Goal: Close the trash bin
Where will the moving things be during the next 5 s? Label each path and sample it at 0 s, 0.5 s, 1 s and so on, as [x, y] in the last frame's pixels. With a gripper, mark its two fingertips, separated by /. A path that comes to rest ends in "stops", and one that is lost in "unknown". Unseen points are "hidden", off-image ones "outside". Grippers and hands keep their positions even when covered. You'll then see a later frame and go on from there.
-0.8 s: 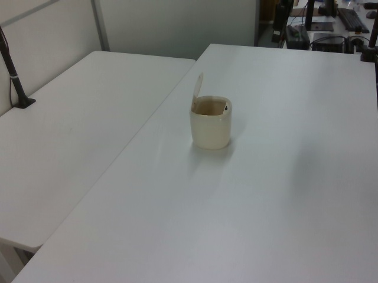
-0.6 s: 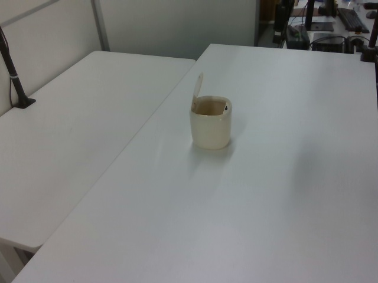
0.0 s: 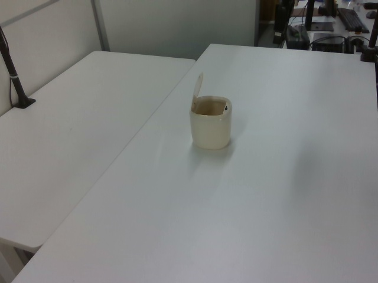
gripper: [282, 31]/[276, 43] [283, 32]/[277, 44] [283, 32]/[277, 44] [286, 34]/[280, 46] [278, 30]/[272, 41] [242, 32]/[227, 39] [204, 50]/[188, 49] [186, 69]/[186, 69] [186, 73]/[186, 73] [189, 81]/[189, 81] [200, 85]/[200, 85]

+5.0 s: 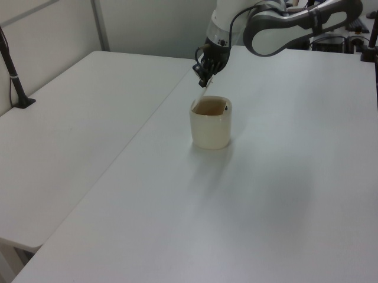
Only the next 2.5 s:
cream trash bin lid: [203, 93] [210, 103] [211, 106] stops
gripper: [201, 85]/[201, 85] [213, 98]/[213, 98] [216, 104]/[216, 104] [216, 104]/[216, 104] [232, 77]/[230, 79] [271, 45]/[254, 55]

